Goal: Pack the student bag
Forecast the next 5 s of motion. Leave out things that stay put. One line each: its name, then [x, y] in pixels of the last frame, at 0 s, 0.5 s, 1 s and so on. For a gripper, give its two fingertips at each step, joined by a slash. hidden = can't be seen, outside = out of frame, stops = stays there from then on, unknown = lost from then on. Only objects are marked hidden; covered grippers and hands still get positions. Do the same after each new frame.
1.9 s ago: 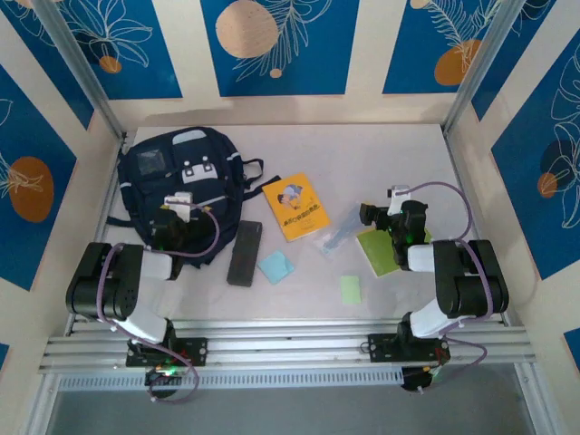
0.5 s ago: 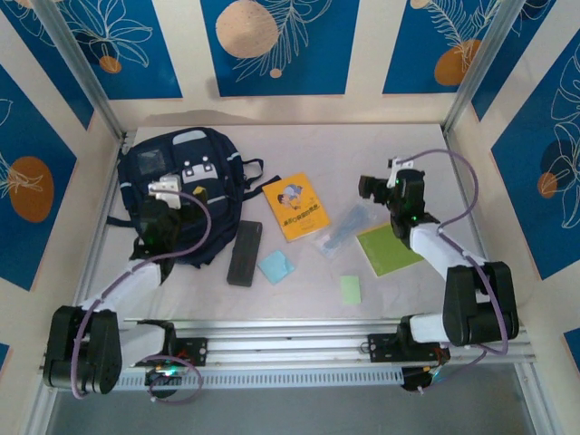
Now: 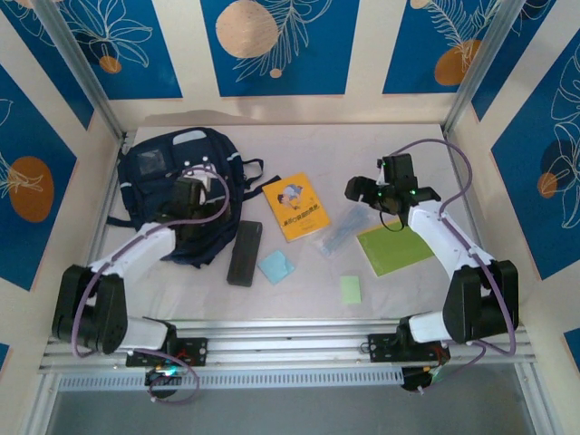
navy blue backpack: [181, 193] [181, 193] [179, 191] [185, 197] [185, 197] [184, 198] [193, 196] [236, 185] [271, 176] stops
black pencil case: [245, 254] [245, 254] [245, 254] [245, 254] [245, 254] [245, 254] [246, 254] [251, 256] [257, 259] stops
left gripper: [216, 207]/[212, 212] [236, 199]/[233, 207] [237, 193]/[234, 201] [235, 188]/[233, 198] [233, 200]/[231, 209] [231, 212]/[229, 220] [232, 220]/[229, 227] [238, 210]/[235, 218] [236, 197]/[232, 206] [233, 195]/[227, 206] [229, 196]/[225, 205]
right gripper: [347, 185]/[348, 193] [334, 185]/[335, 194] [318, 178]/[319, 187] [274, 169]/[275, 178] [260, 172]/[263, 181] [246, 175]/[251, 184] [243, 176]/[250, 185] [282, 167]/[290, 176] [315, 161]/[323, 169] [318, 164]/[326, 172] [310, 175]/[318, 183]

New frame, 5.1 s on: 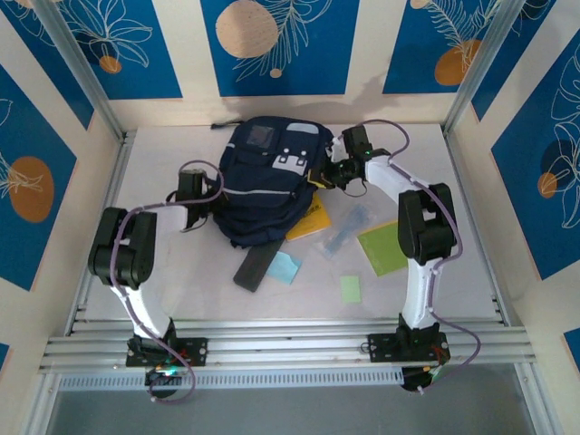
navy blue backpack: [270, 178] [273, 178] [275, 178] [284, 172] [285, 167] [273, 167] [262, 167] [250, 167] [255, 168] [260, 169] [260, 169]
left gripper: [227, 197]/[225, 205] [218, 172]/[217, 180] [228, 198]/[223, 211] [250, 201]/[245, 212] [248, 184]/[245, 193] [258, 189]/[255, 199] [268, 195]/[266, 205] [278, 200]/[276, 211] [275, 202]/[273, 211] [276, 211]/[274, 219] [298, 216]/[295, 226]
right gripper: [308, 178]/[316, 185] [328, 173]/[347, 186] [327, 180]/[334, 189] [326, 173]/[333, 183] [320, 174]/[324, 184] [311, 175]/[316, 185] [302, 175]/[307, 185] [294, 176]/[298, 186] [301, 174]/[305, 185] [307, 172]/[312, 183] [305, 170]/[310, 181]

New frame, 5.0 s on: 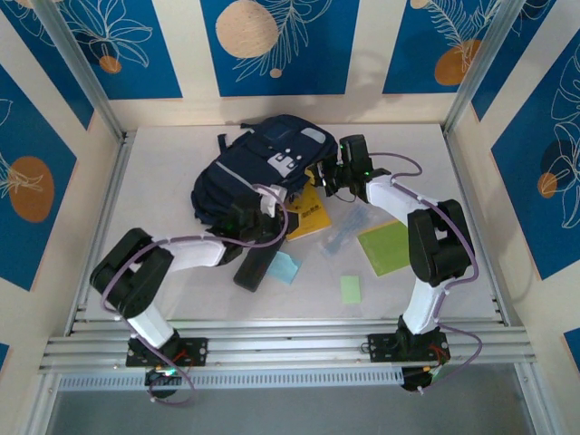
left gripper: [298, 216]/[295, 226] [294, 200]/[291, 209] [287, 197]/[285, 205] [279, 202]/[276, 211] [275, 208]/[273, 215] [280, 211]/[279, 218] [275, 209]/[273, 218] [267, 205]/[264, 214] [270, 202]/[267, 211] stops

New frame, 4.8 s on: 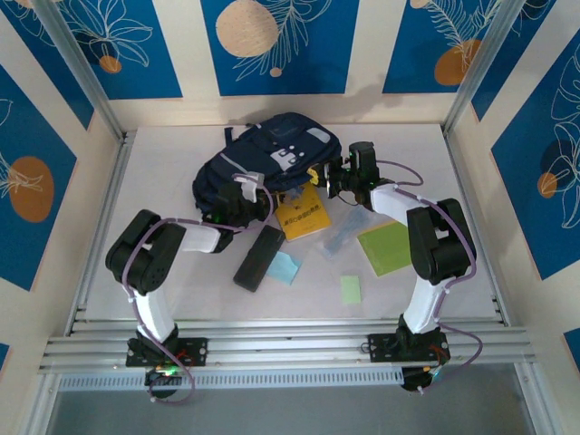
navy blue backpack: [263, 165] [270, 164] [276, 164] [283, 165] [289, 167] [292, 168] [281, 172] [279, 172] [289, 167] stops
left gripper: [275, 198]/[273, 206] [266, 203]/[264, 210] [257, 208]/[256, 215] [263, 207]/[261, 214] [268, 206]/[266, 213] [269, 204]/[267, 212] [255, 199]/[253, 208] [262, 195]/[261, 204] [295, 194]/[292, 204] [304, 197]/[301, 208] [282, 201]/[280, 211]
right gripper: [308, 170]/[313, 181] [315, 169]/[320, 180] [322, 169]/[327, 179] [309, 177]/[316, 189] [296, 186]/[304, 199] [286, 191]/[296, 205] [292, 182]/[301, 192] [306, 177]/[320, 191] [321, 187]/[339, 214] [316, 202]/[327, 226] [314, 202]/[322, 217]

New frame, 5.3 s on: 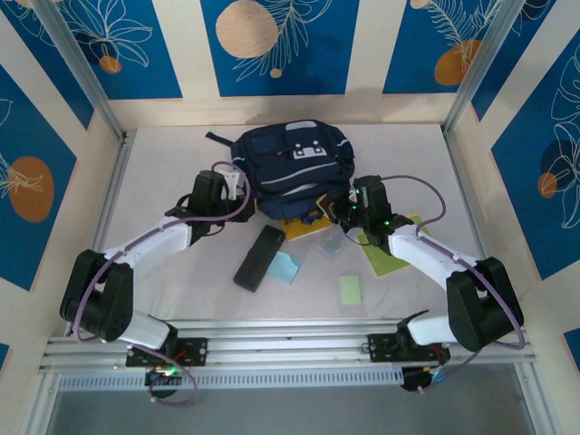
navy blue backpack: [293, 169] [304, 167] [304, 167] [304, 168] [293, 170] [235, 176] [199, 181] [205, 182] stops
left gripper: [256, 201]/[254, 211] [246, 180]/[245, 189] [250, 182]/[248, 191] [254, 184]/[251, 192] [250, 187]/[247, 195] [215, 200]/[211, 208] [198, 207]/[193, 215] [227, 197]/[222, 205] [279, 202]/[275, 211] [286, 203]/[283, 213] [287, 201]/[284, 212]
right gripper: [317, 201]/[324, 216] [317, 201]/[324, 216] [316, 201]/[324, 215] [315, 201]/[323, 214] [308, 200]/[316, 212] [277, 195]/[285, 204] [265, 191]/[272, 199] [300, 187]/[302, 193] [310, 205]/[312, 211] [308, 207]/[311, 212] [313, 202]/[316, 208]

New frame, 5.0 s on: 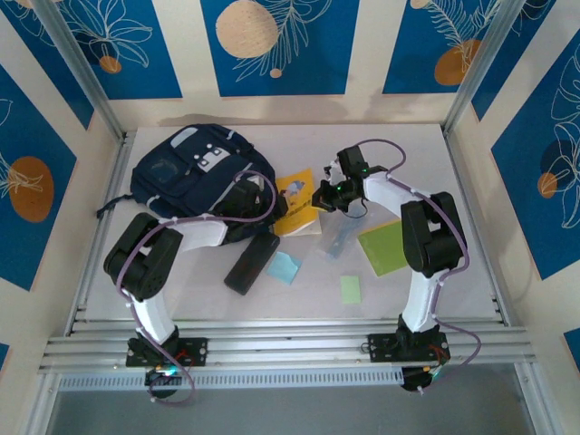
yellow book: [294, 203] [280, 201] [266, 199] [256, 194] [254, 185] [252, 177] [251, 174] [271, 170] [307, 166] [318, 166] [330, 163]
left gripper: [287, 201]/[284, 212] [272, 196]/[268, 207] [256, 191]/[253, 202] [246, 187]/[243, 197] [245, 184]/[242, 195] [244, 182]/[241, 193] [245, 181]/[242, 192] [250, 175]/[250, 190] [260, 189]/[258, 200] [261, 189]/[258, 199] [252, 185]/[248, 194]
right gripper: [313, 202]/[316, 208] [302, 202]/[305, 209] [291, 201]/[294, 210] [282, 200]/[286, 212] [275, 198]/[283, 215] [269, 196]/[280, 219] [264, 192]/[270, 210] [283, 186]/[287, 197] [320, 181]/[323, 189] [332, 182]/[336, 191] [344, 181]/[347, 190]

